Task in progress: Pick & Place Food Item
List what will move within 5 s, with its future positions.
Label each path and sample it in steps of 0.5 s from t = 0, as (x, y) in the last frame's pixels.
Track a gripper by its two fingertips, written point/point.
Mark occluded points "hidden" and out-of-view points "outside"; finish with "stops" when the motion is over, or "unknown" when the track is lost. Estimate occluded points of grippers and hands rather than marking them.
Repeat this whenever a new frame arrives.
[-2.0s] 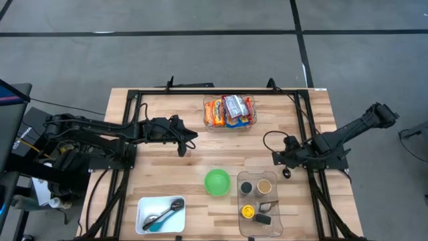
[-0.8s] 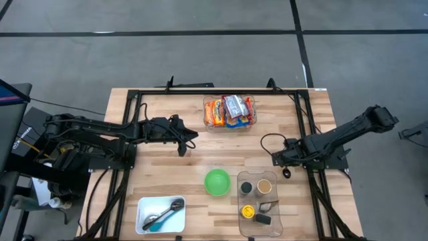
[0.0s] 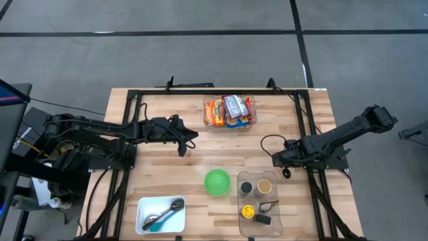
black serving spoon: (286, 162) (286, 162) (286, 162) (286, 162) (284, 163) (282, 164) (281, 164) (281, 164) (279, 163) (278, 161) (276, 158)

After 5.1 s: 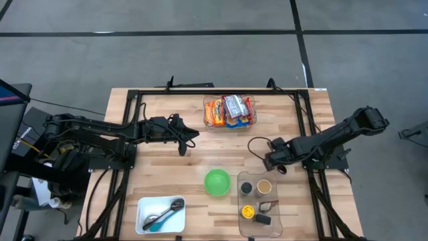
black serving spoon: (276, 158) (270, 151) (265, 145) (257, 140) (244, 139) (227, 139) (220, 139) stops
robot's left gripper: (199, 132)/(199, 133) (199, 131)/(200, 133) (199, 131)/(200, 133) (199, 131)/(200, 133) (200, 131)/(200, 132) (202, 127)/(202, 128) (202, 132)/(203, 133) (203, 131)/(203, 132) (202, 131)/(203, 133) (202, 128)/(204, 133) (210, 130)/(211, 135)
robot's right gripper: (277, 159)/(277, 159) (264, 150)/(264, 150) (258, 137)/(258, 137) (257, 133)/(257, 133) (241, 130)/(241, 130) (221, 135)/(221, 135) (218, 136)/(218, 136) stops

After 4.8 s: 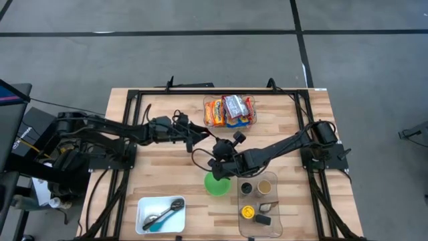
black serving spoon: (219, 140) (219, 140) (219, 141) (219, 141) (219, 142) (216, 145) (200, 161) (183, 177) (170, 192) (160, 201) (163, 202)
robot's left gripper: (208, 130)/(209, 135) (210, 131)/(211, 134) (210, 132)/(210, 132) (210, 131)/(210, 132) (210, 131)/(210, 132) (210, 131)/(210, 131) (203, 141)/(203, 141) (181, 163)/(181, 163) (168, 184)/(168, 184) (164, 189)/(164, 189) (163, 190)/(163, 190)
robot's right gripper: (218, 137)/(218, 137) (217, 137)/(218, 137) (217, 138)/(217, 138) (217, 138)/(218, 137) (217, 141)/(220, 137) (221, 143)/(224, 139) (245, 127)/(247, 126) (253, 121)/(254, 121) (250, 120)/(251, 120) (247, 110)/(247, 110) (246, 106)/(246, 106)

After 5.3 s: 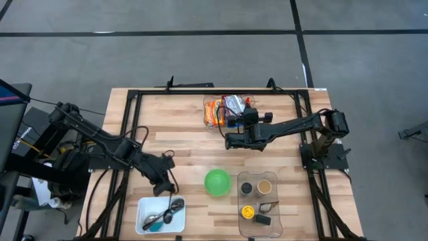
black serving spoon: (170, 204) (170, 202) (167, 202) (164, 203) (161, 204) stops
robot's left gripper: (173, 191)/(173, 191) (175, 191)/(175, 191) (169, 198)/(169, 198) (157, 201)/(157, 201) (154, 208)/(154, 209) (154, 208)/(154, 209) (154, 208)/(154, 209) (159, 203)/(158, 207) (180, 188)/(180, 190) (197, 133)/(198, 133) (202, 122)/(202, 122)

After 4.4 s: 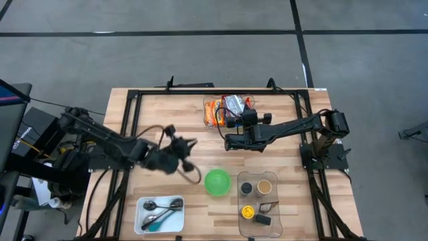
robot's left gripper: (196, 141)/(197, 142) (199, 117)/(199, 117) (204, 131)/(204, 131) (204, 131)/(204, 131) (204, 131)/(204, 131) (205, 131)/(205, 131) (211, 127)/(211, 127) (204, 122)/(204, 123) (171, 111)/(171, 111) (154, 108)/(154, 109) (148, 107)/(148, 107)
robot's right gripper: (246, 105)/(246, 105) (245, 106)/(245, 106) (243, 113)/(243, 112) (239, 126)/(239, 126) (233, 148)/(233, 148) (228, 153)/(228, 153) (224, 153)/(224, 153) (223, 153)/(223, 153) stops

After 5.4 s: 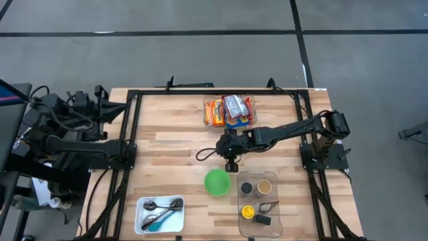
robot's left gripper: (132, 105)/(132, 105) (117, 104)/(117, 104) (110, 103)/(110, 103) (114, 102)/(114, 103) (147, 113)/(147, 114) (163, 124)/(163, 125) (169, 131)/(169, 131) stops
robot's right gripper: (220, 153)/(220, 153) (219, 153)/(219, 153) (219, 153)/(219, 153) (219, 153)/(219, 153) (219, 153)/(219, 153) (219, 153)/(219, 153) (219, 153)/(219, 153) (216, 149)/(216, 149) (238, 126)/(238, 126) (271, 110)/(271, 110) (290, 108)/(290, 108)

